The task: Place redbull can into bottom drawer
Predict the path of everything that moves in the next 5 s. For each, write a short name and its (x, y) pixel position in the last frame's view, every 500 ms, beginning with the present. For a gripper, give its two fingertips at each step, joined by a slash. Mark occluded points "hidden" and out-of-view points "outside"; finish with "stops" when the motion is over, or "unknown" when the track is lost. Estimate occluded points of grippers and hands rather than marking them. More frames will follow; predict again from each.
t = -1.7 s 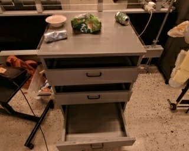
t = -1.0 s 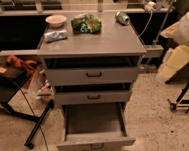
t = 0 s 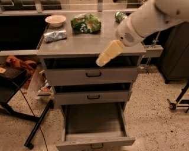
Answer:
gripper with yellow fingers: (99, 63)/(116, 32) (92, 60)/(109, 31) (86, 56)/(103, 29) (81, 52)/(95, 28) (76, 48)/(89, 27) (70, 46)/(83, 27) (65, 45)/(78, 27) (62, 46)/(75, 28) (62, 46)/(74, 27) (61, 45)/(73, 26) (59, 42)/(71, 24)

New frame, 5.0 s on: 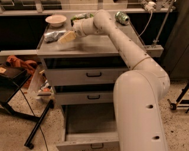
silver redbull can: (56, 36) (56, 36) (56, 36) (56, 36) (56, 36) (56, 36) (55, 35) (56, 33) (60, 33) (64, 34) (68, 36)
gripper with yellow fingers: (59, 42)/(71, 24) (55, 42)/(67, 26) (53, 42)/(65, 27) (52, 42)/(64, 27) (52, 41)/(63, 28) (53, 39)/(62, 29) (55, 37)/(61, 30) (58, 35)/(63, 30) (63, 35)/(67, 30) (67, 37)/(72, 31) (71, 39)/(76, 32)

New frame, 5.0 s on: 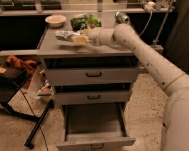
silver redbull can: (68, 36) (73, 41) (78, 48) (84, 57) (90, 68) (92, 73) (94, 84) (96, 100) (95, 114) (93, 123) (93, 124)
gripper with yellow fingers: (71, 39)/(76, 32) (77, 44)/(82, 36) (82, 51)/(88, 43) (88, 61)/(93, 52) (94, 71)/(99, 63) (97, 76)/(101, 68) (98, 87)/(102, 79) (100, 103)/(104, 94) (99, 117)/(102, 110) (96, 126)/(100, 119) (96, 128)/(100, 121)

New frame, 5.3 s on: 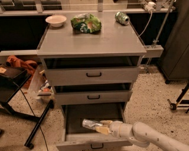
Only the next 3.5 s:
silver redbull can: (93, 125) (96, 125) (100, 125) (100, 123) (99, 121) (99, 120) stops
gripper with yellow fingers: (96, 129)/(100, 122) (99, 129)/(104, 123) (103, 129)/(107, 124) (102, 126)/(106, 121) (102, 123)/(105, 119) (101, 122)/(105, 118) (100, 122)/(105, 117) (100, 123)/(104, 117)

